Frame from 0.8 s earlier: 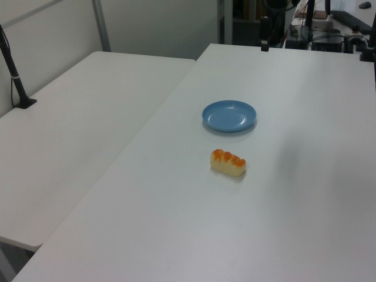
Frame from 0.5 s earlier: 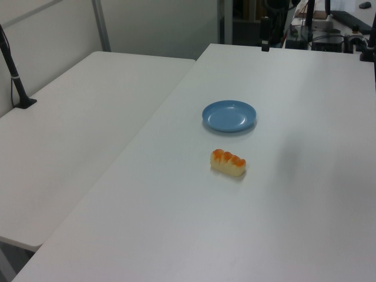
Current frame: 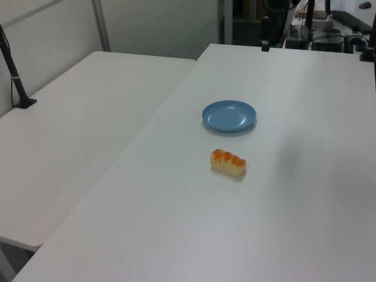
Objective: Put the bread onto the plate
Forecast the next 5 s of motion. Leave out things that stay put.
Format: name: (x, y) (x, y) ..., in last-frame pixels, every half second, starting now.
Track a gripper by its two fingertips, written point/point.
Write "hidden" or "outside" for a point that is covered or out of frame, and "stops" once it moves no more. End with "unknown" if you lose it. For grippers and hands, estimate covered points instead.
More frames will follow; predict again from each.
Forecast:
yellow bread with orange top: (228, 163) (228, 163) (228, 163) (228, 163) (228, 163) (228, 163) (228, 163) (228, 161) (226, 133) (231, 107) (231, 99)
gripper: (274, 39)/(266, 52) (274, 39)/(266, 52) (274, 40)/(266, 52) (273, 51)/(265, 63) (254, 97)/(245, 113) (236, 134)/(223, 151) (235, 151)/(222, 168) (233, 160)/(224, 174) (226, 144)/(223, 149) (234, 100)/(232, 104) (235, 93)/(233, 97)

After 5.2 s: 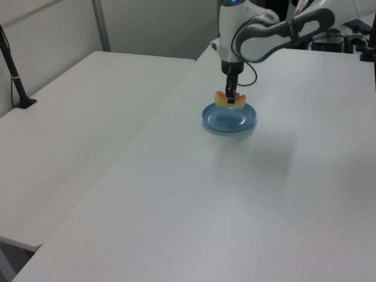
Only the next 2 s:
yellow bread with orange top: (230, 100) (229, 108) (228, 112) stops
gripper: (233, 97)/(232, 102) (232, 105)/(231, 113) (228, 92)/(223, 107) (253, 52)/(244, 66) (271, 41)/(261, 54)

